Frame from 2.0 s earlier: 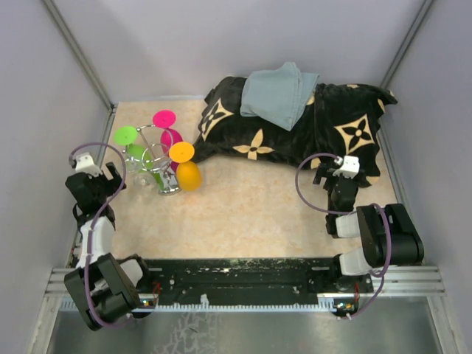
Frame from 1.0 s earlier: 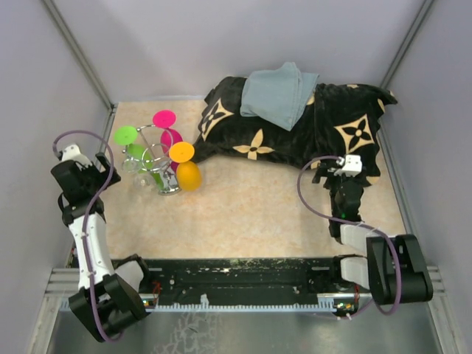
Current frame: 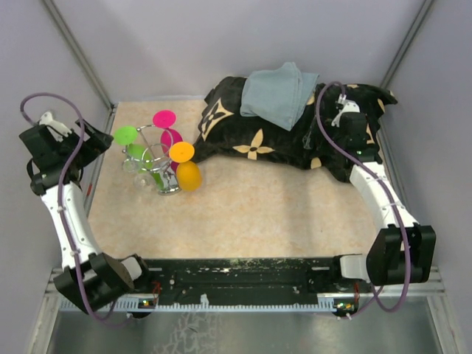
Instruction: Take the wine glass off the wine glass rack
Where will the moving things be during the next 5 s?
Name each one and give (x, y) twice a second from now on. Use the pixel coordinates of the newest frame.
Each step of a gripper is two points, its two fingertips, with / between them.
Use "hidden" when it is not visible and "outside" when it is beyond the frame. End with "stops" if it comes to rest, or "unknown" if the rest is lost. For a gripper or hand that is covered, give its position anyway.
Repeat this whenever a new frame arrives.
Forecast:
robot's left gripper: (91, 152)/(110, 137) (103, 147)/(110, 132) (110, 147)/(113, 133) (114, 144)/(116, 134) (119, 142)/(120, 136) (118, 142)/(119, 136) (118, 139)/(118, 139) (118, 139)/(118, 139) stops
robot's right gripper: (305, 139)/(329, 143) (305, 141)/(329, 145) (305, 148)/(328, 153) stops

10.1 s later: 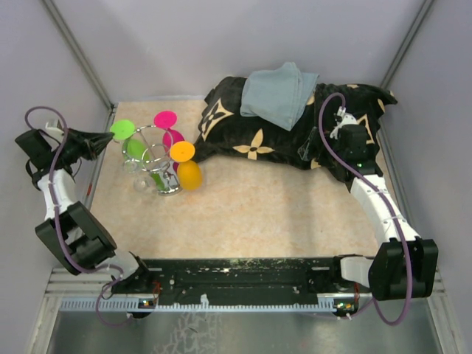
green wine glass: (133, 146) (127, 150) (125, 149) (122, 146) (114, 140) (94, 126) (126, 77) (188, 80) (236, 118) (255, 151) (263, 160)
robot's left gripper: (112, 134)/(112, 134) (107, 139)/(107, 139) (105, 138)/(105, 138) (102, 134)/(102, 134) (94, 128)/(94, 128) (83, 114)/(83, 114) (133, 87)/(133, 87) (196, 106)/(196, 106) (229, 157)/(229, 157) (238, 186)/(238, 186) (240, 192)/(240, 192)
robot's right gripper: (300, 150)/(322, 155) (300, 150)/(322, 155) (300, 150)/(321, 155) (300, 150)/(321, 155) (300, 151)/(321, 156) (300, 149)/(322, 153) (300, 115)/(323, 118) (297, 97)/(319, 99) (294, 84)/(315, 86) (270, 130)/(287, 130) (267, 146)/(284, 144)

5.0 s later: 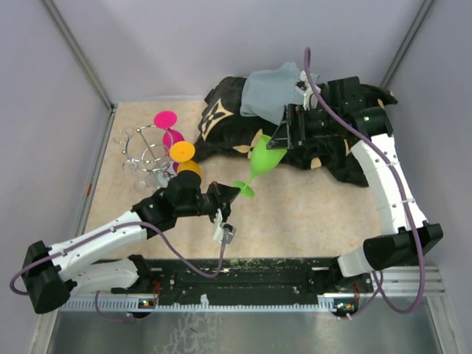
green wine glass: (263, 161) (267, 162) (291, 162) (324, 165) (326, 179) (324, 183) stops
robot's left gripper: (240, 191)/(240, 191) (243, 189)/(243, 189) (245, 137)/(245, 160) (198, 33)/(231, 55) (144, 61)/(173, 66) (114, 71)/(144, 70) (111, 78)/(140, 75) (89, 105)/(114, 94) (92, 102)/(110, 89) (116, 104)/(128, 91) (110, 102)/(124, 91)
robot's right gripper: (267, 147)/(283, 145) (260, 156)/(261, 156) (276, 142)/(276, 142) (315, 160)/(316, 160) (318, 173)/(319, 173) (313, 175)/(316, 175) (305, 170)/(320, 172) (303, 133)/(319, 136) (251, 126)/(266, 129) (223, 115)/(235, 120) (183, 115)/(191, 121)

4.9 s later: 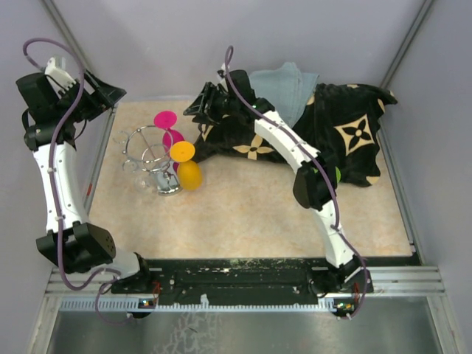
pink wine glass: (171, 136) (171, 136) (171, 136) (168, 136) (169, 133) (171, 133) (171, 131) (169, 128) (171, 124) (178, 124) (200, 100)
robot's left gripper: (110, 102)/(124, 91) (110, 104)/(125, 93) (112, 104)/(126, 92) (112, 103)/(126, 92) (114, 104)/(127, 93) (115, 105)/(128, 94) (115, 105)/(129, 94) (116, 106)/(129, 95) (117, 107)/(130, 96) stops
robot's right gripper: (184, 115)/(192, 120) (175, 113)/(181, 120) (172, 122)/(177, 127) (173, 124)/(174, 125) (172, 122)/(173, 122) (175, 121)/(175, 121) (178, 118)/(178, 118) (179, 116)/(180, 116) (175, 103)/(175, 103) (180, 109)/(180, 109) (211, 87)/(211, 87)

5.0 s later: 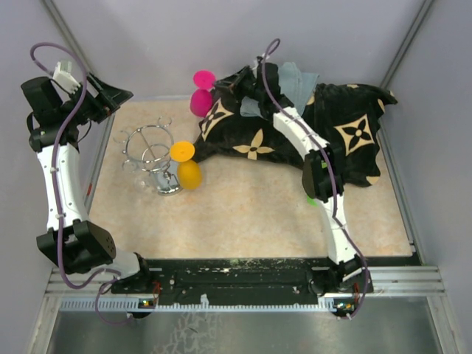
pink wine glass: (202, 97) (204, 53) (195, 62) (182, 72) (180, 70) (176, 72) (177, 73) (207, 89) (246, 135) (248, 172) (243, 185)
robot's left gripper: (120, 104)/(131, 93) (151, 89)/(154, 77) (165, 72)/(162, 63) (173, 73)/(168, 66) (170, 73)/(164, 67) (165, 71)/(162, 70) (161, 71)/(161, 71) (201, 87)/(201, 87) (253, 149)/(253, 149) (251, 188)/(251, 188) (246, 200)/(246, 200)
robot's right gripper: (213, 84)/(213, 85) (226, 43)/(226, 43) (222, 57)/(222, 58) (212, 62)/(212, 63) (215, 63)/(215, 63) (219, 65)/(219, 65) (220, 73)/(219, 73) (260, 74)/(263, 78) (300, 108)/(307, 114) (312, 126)/(321, 132) (310, 139)/(319, 144)

